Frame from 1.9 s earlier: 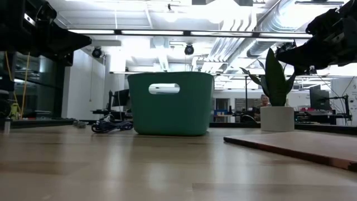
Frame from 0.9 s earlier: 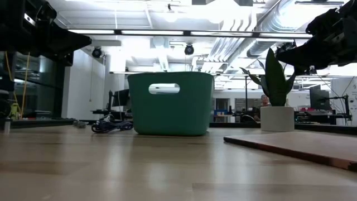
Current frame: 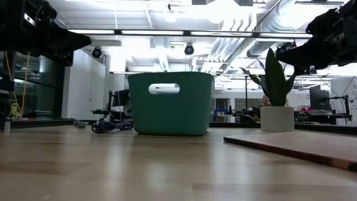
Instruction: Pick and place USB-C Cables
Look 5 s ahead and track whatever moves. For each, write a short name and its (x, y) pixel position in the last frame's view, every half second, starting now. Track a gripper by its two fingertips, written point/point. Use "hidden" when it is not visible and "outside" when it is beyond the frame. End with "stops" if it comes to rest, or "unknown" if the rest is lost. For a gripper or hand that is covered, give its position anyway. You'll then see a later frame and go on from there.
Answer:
robot's left gripper: (92, 42)/(92, 42) (92, 42)/(92, 42) (92, 42)/(92, 42) (92, 42)/(92, 42) (92, 42)/(92, 42) (92, 42)/(92, 42) (92, 42)/(92, 42) (92, 42)/(92, 42) (92, 42)/(92, 42) (92, 40)/(92, 40) (101, 25)/(101, 23)
robot's right gripper: (276, 58)/(276, 58) (275, 56)/(275, 56) (282, 7)/(282, 7) (273, 34)/(273, 34) (268, 38)/(268, 38) (266, 42)/(266, 45) (264, 45)/(264, 56) (264, 46)/(264, 56) (265, 43)/(264, 53) (266, 34)/(264, 44) (266, 30)/(266, 38)

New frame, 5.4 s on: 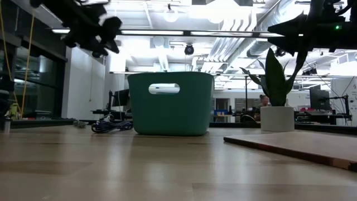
grey coiled USB-C cable: (80, 124) (80, 124) (80, 124) (80, 124) (78, 124) (88, 92) (117, 48) (126, 26) (135, 24) (157, 24) (167, 27)
robot's left gripper: (107, 53)/(117, 52) (80, 95)/(94, 96) (74, 113)/(90, 113) (73, 122)/(89, 121) (76, 123)/(77, 123) (91, 93)/(91, 93) (119, 51)/(119, 51) (125, 22)/(125, 22) (126, 23)/(126, 23) (161, 29)/(161, 29) (169, 24)/(169, 24)
robot's right gripper: (266, 30)/(266, 39) (264, 47)/(265, 56) (264, 53)/(266, 62) (264, 53)/(266, 63) (264, 53)/(266, 63) (264, 53)/(266, 63) (264, 53)/(266, 62) (264, 44)/(265, 54) (264, 34)/(263, 45) (240, 28)/(239, 40) (185, 16)/(187, 27)

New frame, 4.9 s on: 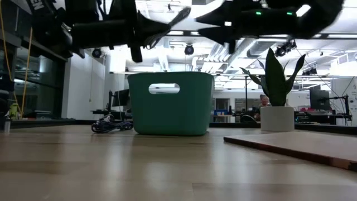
grey coiled USB-C cable: (167, 28) (166, 23) (166, 22) (180, 27) (209, 31) (216, 32) (187, 46) (168, 77) hidden hidden hidden
robot's left gripper: (170, 28)/(170, 28) (169, 20)/(169, 20) (169, 20)/(169, 20) (168, 33)/(170, 26) (136, 23)/(134, 12) (127, 21)/(123, 9) (126, 11)/outside (126, 12)/outside stops
robot's right gripper: (194, 20)/(195, 31) (165, 3)/(167, 15) (166, 8)/(167, 12) (172, 22)/(173, 22) (205, 24)/(205, 24) (218, 25)/(218, 25) (177, 45)/(177, 45) (171, 89)/(171, 89) (176, 116)/(176, 116) (177, 116)/(175, 116) (181, 114)/(178, 112)

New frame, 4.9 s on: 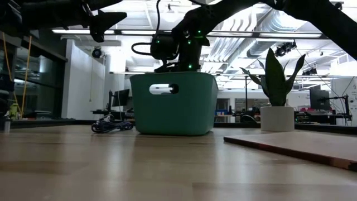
white USB-C cable with red strap: (104, 122) (104, 122) (104, 122) (104, 122) (104, 122) (104, 122) (104, 122) (102, 121) (107, 92) (143, 13) (164, 25)
robot's left gripper: (126, 13)/(124, 1) (126, 14)/(124, 2) (127, 21)/(125, 10) (127, 25)/(126, 15) (122, 58)/(128, 50) (109, 103)/(120, 102) (100, 118)/(112, 118) (99, 127)/(108, 128) (111, 93)/(112, 93) (148, 13)/(148, 13) (169, 22)/(169, 22)
robot's right gripper: (181, 117)/(178, 115) (187, 81)/(184, 82) (205, 50)/(203, 54) (218, 8)/(215, 15) (216, 14)/(215, 20) (215, 18)/(216, 24) (215, 19)/(216, 25) (215, 19)/(216, 24) (215, 21)/(216, 25) (215, 19)/(216, 25) (207, 19)/(208, 28)

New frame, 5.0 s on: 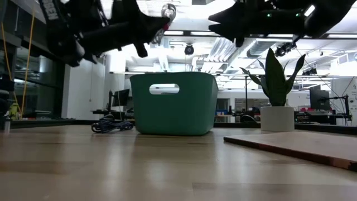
white USB-C cable with red strap: (164, 25) (173, 27) (182, 29) (191, 32) (197, 40) (202, 49) (204, 50) (203, 48) (200, 48) (196, 49) (185, 47)
robot's left gripper: (169, 22)/(169, 22) (185, 26)/(185, 25) (191, 29)/(191, 28) (196, 28)/(196, 28) (193, 35)/(194, 30) (165, 30)/(167, 21) (136, 22)/(135, 11) (135, 21)/(134, 10) (136, 21)/(135, 11) stops
robot's right gripper: (207, 19)/(208, 28) (190, 18)/(191, 30) (187, 18)/(189, 31) (187, 18)/(188, 28) (191, 22)/(191, 22) (198, 40)/(198, 41) (198, 41)/(198, 41) (197, 37)/(198, 37) (195, 36)/(195, 37) (194, 36)/(195, 36) (173, 35)/(173, 35)

